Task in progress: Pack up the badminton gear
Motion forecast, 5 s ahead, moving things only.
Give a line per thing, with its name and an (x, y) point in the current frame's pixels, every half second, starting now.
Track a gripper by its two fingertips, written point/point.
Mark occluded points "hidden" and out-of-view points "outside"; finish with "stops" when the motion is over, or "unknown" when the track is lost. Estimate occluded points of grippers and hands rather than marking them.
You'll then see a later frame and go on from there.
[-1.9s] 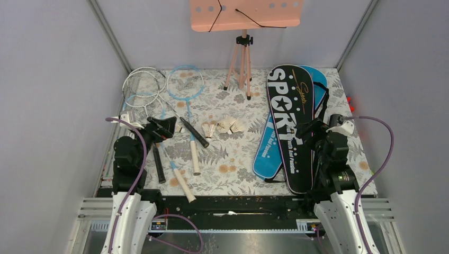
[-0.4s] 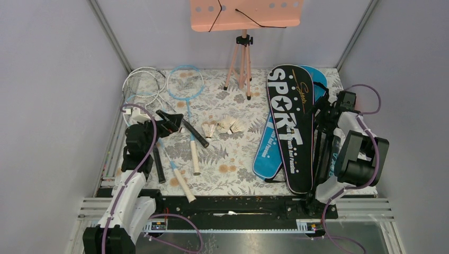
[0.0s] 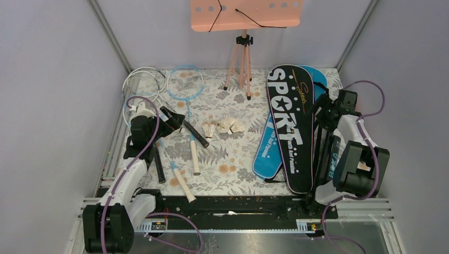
black shuttlecock tube: (333, 152) (333, 152) (333, 152) (331, 151) (329, 144) (319, 131) (295, 125) (267, 141) (257, 157) (256, 165) (252, 169)
translucent tube lid: hidden hidden hidden hidden hidden hidden hidden (260, 201) (260, 207) (261, 212) (259, 211)
robot's left gripper: (170, 123)/(183, 115) (169, 124)/(183, 116) (169, 125)/(183, 116) (169, 124)/(183, 116) (172, 125)/(185, 117) (175, 122)/(188, 115) (180, 120)/(191, 115) (204, 122)/(214, 128) (228, 148)/(229, 173) (244, 153)/(241, 177) (248, 152)/(245, 174)
robot's right gripper: (306, 113)/(320, 124) (324, 120)/(341, 132) (325, 132)/(342, 141) (324, 136)/(337, 142) (333, 118)/(347, 126) (325, 101)/(340, 108) (300, 94)/(313, 99) (252, 112)/(261, 116) (245, 130)/(253, 139) (243, 137)/(250, 146) (236, 142)/(243, 152)

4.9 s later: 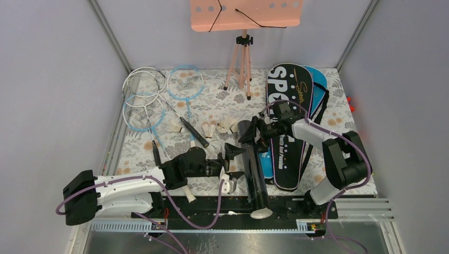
black shuttlecock tube: (253, 168) (250, 170) (247, 172) (243, 171) (236, 160) (231, 148) (237, 145) (245, 143) (254, 140) (256, 140) (256, 144)
translucent tube lid: (261, 213) (255, 207) (249, 200) (244, 190) (245, 163) (246, 138) (256, 131) (270, 130) (285, 127) (288, 128) (296, 131)
robot's left gripper: (246, 150)/(244, 173) (255, 158)/(249, 179) (255, 159)/(252, 176) (248, 152)/(250, 171) (230, 133)/(240, 149) (228, 139)/(238, 154) (239, 134)/(249, 148) (246, 135)/(255, 150) (252, 134)/(259, 149) (254, 134)/(261, 149) (252, 140)/(259, 155)
robot's right gripper: (239, 142)/(246, 152) (231, 144)/(238, 155) (231, 147)/(240, 159) (241, 143)/(252, 152) (262, 139)/(277, 143) (266, 136)/(279, 129) (265, 133)/(275, 122) (276, 133)/(286, 122) (270, 126)/(275, 122) (279, 126)/(280, 126) (287, 135)/(287, 135)

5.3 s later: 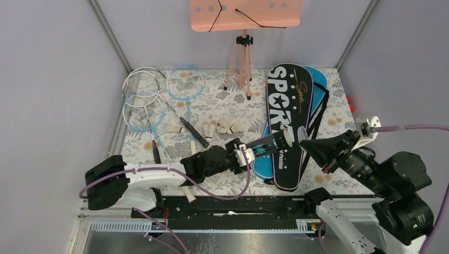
black shuttlecock tube: (255, 149) (243, 144) (220, 140) (198, 135) (188, 134) (188, 134) (191, 135) (200, 138) (219, 145) (222, 151) (226, 156)
translucent tube lid: (302, 135) (307, 127) (281, 139) (254, 151) (243, 157) (243, 157) (243, 157) (243, 157) (243, 157) (243, 157) hidden
white shuttlecock: (236, 128) (236, 128) (236, 128) (236, 128) (236, 128) (236, 128) (239, 128) (250, 126) (267, 115) (259, 128) hidden
robot's left gripper: (245, 145)/(251, 160) (236, 138)/(244, 153) (199, 124)/(214, 133) (184, 127)/(200, 131) (185, 129)/(200, 134) (184, 129)/(200, 134) (186, 130)/(202, 135) (198, 132)/(212, 140) (215, 141)/(226, 154) (220, 145)/(229, 159) (225, 148)/(232, 164)
robot's right gripper: (301, 139)/(301, 139) (303, 126)/(303, 126) (269, 138)/(269, 138) (236, 157)/(241, 156) (231, 136)/(246, 131) (236, 123)/(247, 122) (237, 126)/(237, 126) (254, 122)/(254, 122) (274, 115)/(274, 115) (259, 134)/(259, 134) (251, 146)/(251, 146)

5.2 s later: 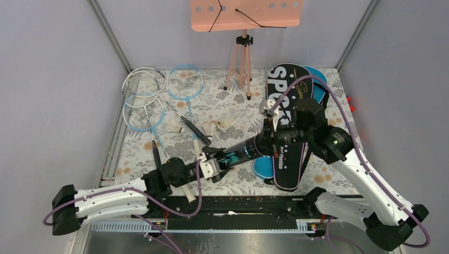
black shuttlecock tube: (228, 157) (228, 155) (217, 141) (198, 139) (190, 138) (191, 139) (193, 140) (202, 141) (213, 147) (218, 151) (214, 152)
white shuttlecock: (226, 123) (226, 123) hidden (226, 123) hidden hidden hidden (243, 113) (255, 128) (260, 142) (246, 147)
white shuttlecock: (222, 127) (222, 126) hidden (222, 126) hidden hidden hidden (236, 126) stops
robot's left gripper: (226, 150)/(233, 166) (224, 149)/(231, 165) (214, 137)/(226, 150) (193, 131)/(207, 138) (187, 133)/(201, 140) (191, 135)/(205, 142) (191, 135)/(205, 142) (198, 136)/(211, 146) (210, 141)/(220, 154) (216, 143)/(224, 158) (213, 145)/(220, 160)
robot's right gripper: (247, 151)/(247, 151) (244, 147)/(246, 141) (266, 131)/(282, 114) (246, 120)/(265, 114) (220, 122)/(231, 121) (214, 119)/(221, 118) (219, 117)/(220, 117) (229, 114)/(229, 114) (270, 129)/(270, 129) (258, 149)/(258, 149) (243, 155)/(243, 155)

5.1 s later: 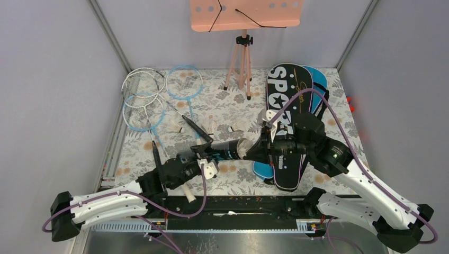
black shuttlecock tube: (214, 152) (216, 152) (218, 151) (220, 150) (211, 145) (202, 140) (195, 136) (200, 137) (216, 138) (222, 141) (226, 144)
white shuttlecock: (245, 148) (246, 145) (246, 142) (247, 139) (229, 127) (211, 115) (194, 103) (209, 109) hidden hidden hidden
white shuttlecock: (236, 126) (236, 126) (236, 126) (236, 126) (236, 126) (236, 126) (236, 126) (244, 116) (261, 113) (254, 120) hidden
robot's left gripper: (213, 145)/(220, 159) (219, 147)/(225, 163) (216, 146)/(223, 161) (216, 143)/(224, 157) (202, 130)/(216, 140) (188, 129)/(203, 136) (191, 132)/(206, 139) (196, 133)/(210, 142) (210, 135)/(222, 146) (215, 137)/(226, 150) (218, 139)/(227, 152)
robot's right gripper: (242, 156)/(242, 156) (241, 155)/(241, 154) (234, 148)/(235, 147) (248, 141)/(258, 128) (255, 122)/(276, 115) (240, 119)/(251, 120) (239, 119)/(239, 119) (244, 110)/(244, 110) (275, 108)/(275, 108) (258, 119)/(258, 119) (243, 130)/(243, 130)

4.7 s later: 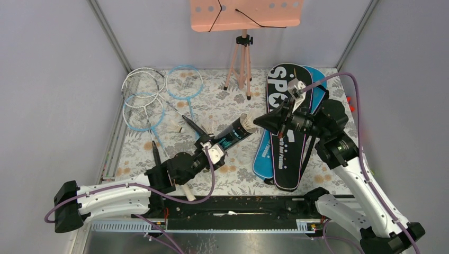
black shuttlecock tube: (222, 142) (227, 145) (211, 139) (195, 133) (184, 131) (179, 133) (176, 134) (177, 135) (178, 135) (181, 135) (184, 135)
white shuttlecock: (210, 128) (210, 128) (210, 128) (210, 128) (210, 128) (210, 128) (210, 128) (210, 128) (211, 129) (214, 131) (217, 134)
robot's left gripper: (216, 138)/(226, 151) (218, 141)/(227, 155) (214, 139)/(224, 152) (194, 128)/(209, 135) (174, 131)/(191, 132) (172, 133)/(189, 133) (171, 133)/(187, 133) (172, 133)/(188, 133) (172, 133)/(188, 134) (173, 133)/(189, 134) (176, 133)/(192, 135)
robot's right gripper: (254, 120)/(254, 120) (238, 135)/(238, 135) (236, 130)/(240, 124) (254, 118)/(272, 104) (219, 124)/(234, 117) (193, 113)/(205, 107) (198, 127)/(207, 121) (195, 124)/(204, 116) (200, 130)/(207, 124) (207, 134)/(213, 130) (213, 135)/(214, 134)

